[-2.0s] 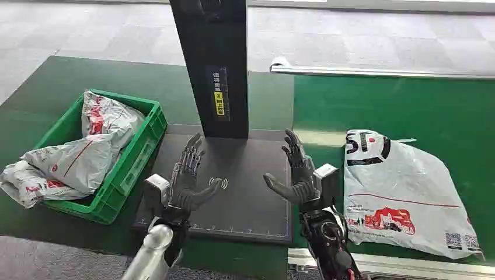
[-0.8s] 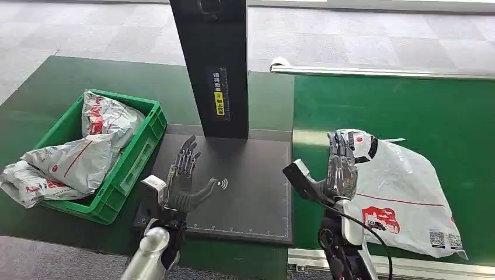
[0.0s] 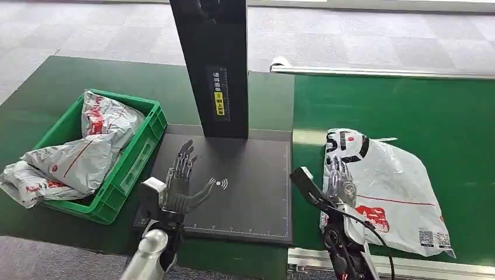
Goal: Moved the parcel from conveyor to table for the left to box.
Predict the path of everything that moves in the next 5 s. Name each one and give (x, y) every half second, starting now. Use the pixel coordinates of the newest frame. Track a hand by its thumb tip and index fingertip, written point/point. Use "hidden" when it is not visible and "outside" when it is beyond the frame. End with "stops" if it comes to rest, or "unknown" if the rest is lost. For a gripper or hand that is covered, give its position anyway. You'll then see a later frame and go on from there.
white plastic mailer parcel: (381, 193) (375, 193) (371, 193) (371, 189) (374, 180) (377, 170) (396, 153) (301, 134) (282, 131) (273, 138) (235, 167)
left robot hand: (213, 180)/(192, 141) (214, 186)/(193, 145) (212, 185)/(190, 149) (210, 185)/(187, 151) (206, 186)/(182, 153) (202, 186)/(178, 155) (200, 186)/(176, 154) (190, 175)/(162, 144) (185, 172)/(156, 143) (183, 173)/(153, 143) (174, 177)/(144, 143)
right robot hand: (316, 188)/(336, 156) (319, 196)/(340, 164) (323, 200)/(337, 177) (330, 196)/(341, 178) (343, 186)/(353, 172) (357, 176)/(365, 165) (379, 172)/(388, 160) (299, 146)/(308, 132) (282, 141)/(290, 126) (269, 150)/(277, 134) (220, 183)/(224, 165)

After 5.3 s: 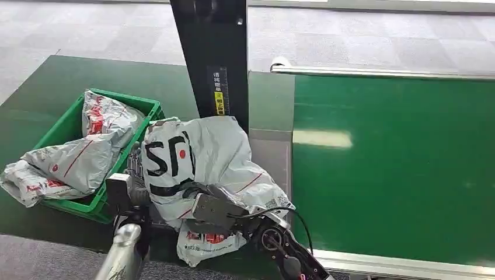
white plastic mailer parcel: (213, 184) (226, 178) (251, 200) (251, 200) (251, 200) (251, 200) (253, 200) (257, 200) (259, 202) (258, 193) (243, 169)
left robot hand: (169, 179)/(138, 143) (164, 178)/(129, 145) (127, 176)/(74, 140) (116, 177)/(55, 135) (140, 185)/(88, 135) (206, 205)/(185, 146) (238, 219)/(240, 165) (244, 219)/(250, 170) (247, 215)/(255, 189) (234, 200)/(241, 186) (205, 178)/(211, 170)
right robot hand: (190, 203)/(193, 184) (224, 192)/(241, 131) (321, 177)/(369, 128) (333, 185)/(384, 141) (340, 188)/(393, 146) (334, 182)/(385, 140) (326, 179)/(373, 137) (326, 182)/(372, 140) (327, 186)/(374, 143) (331, 187)/(380, 146) (335, 188)/(386, 148)

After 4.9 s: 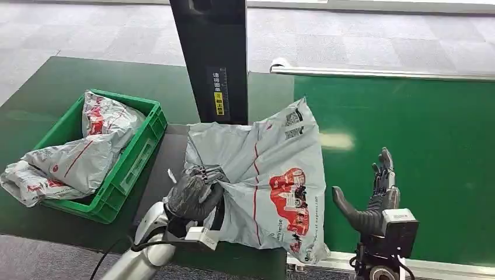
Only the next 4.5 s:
white plastic mailer parcel: (255, 183) (217, 146) (147, 127) (83, 123) (72, 131) (74, 135) (77, 137) stops
left robot hand: (220, 186)/(227, 179) (175, 166)/(181, 157) (120, 156)/(125, 146) (69, 148)/(71, 139) (61, 148)/(56, 140) (77, 149)/(47, 132) (97, 150)/(38, 121) (116, 168)/(40, 137) (142, 182)/(81, 143) (179, 196)/(152, 147)
right robot hand: (335, 187)/(385, 148) (337, 189)/(387, 150) (342, 194)/(394, 156) (348, 197)/(403, 161) (350, 198)/(405, 161) (347, 197)/(400, 161) (343, 196)/(394, 160) (329, 196)/(376, 159) (313, 194)/(355, 154) (296, 194)/(334, 151)

